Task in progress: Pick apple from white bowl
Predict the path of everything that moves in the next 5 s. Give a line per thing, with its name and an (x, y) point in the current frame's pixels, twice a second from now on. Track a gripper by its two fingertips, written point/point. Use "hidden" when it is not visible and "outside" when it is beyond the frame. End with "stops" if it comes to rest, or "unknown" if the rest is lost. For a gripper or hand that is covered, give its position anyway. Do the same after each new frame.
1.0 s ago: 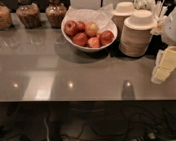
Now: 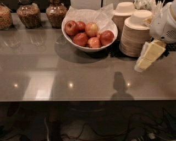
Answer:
robot gripper: (138, 70)/(142, 23) (121, 56)/(127, 16) (108, 44)/(114, 13) (101, 38)/(105, 12) (96, 31)/(99, 12) (94, 32)/(97, 11) (93, 34)/(96, 13) (92, 35)/(95, 15) (91, 36)/(94, 18) (90, 36)/(93, 22) (90, 36)/(92, 23)

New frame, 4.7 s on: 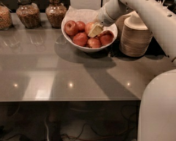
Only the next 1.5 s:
red-yellow apple: (91, 29) (91, 29) (94, 28) (97, 26)
robot gripper: (90, 36)/(92, 23) (90, 36)/(92, 23) (93, 35)/(96, 21) (97, 35)/(100, 19)

